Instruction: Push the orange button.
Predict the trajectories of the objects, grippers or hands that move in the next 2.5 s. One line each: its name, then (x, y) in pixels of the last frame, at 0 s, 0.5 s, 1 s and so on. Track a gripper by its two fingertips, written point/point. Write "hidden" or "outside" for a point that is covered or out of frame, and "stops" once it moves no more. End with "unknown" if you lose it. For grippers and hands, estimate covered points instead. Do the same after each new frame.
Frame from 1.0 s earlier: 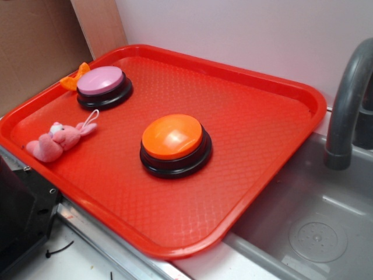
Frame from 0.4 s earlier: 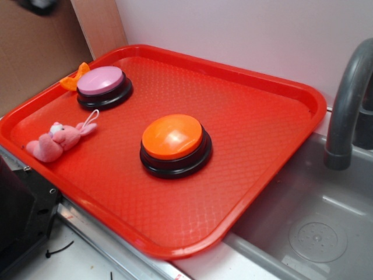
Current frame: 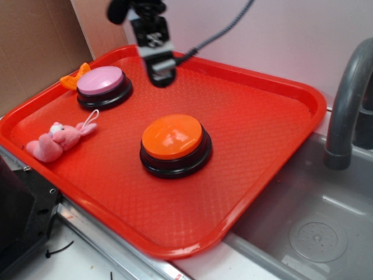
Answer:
robot's right gripper: (160, 52)/(173, 81) (184, 116)/(193, 148) (189, 126)/(196, 159) (181, 97)/(188, 132) (176, 76)/(181, 111) (173, 63)/(179, 97)

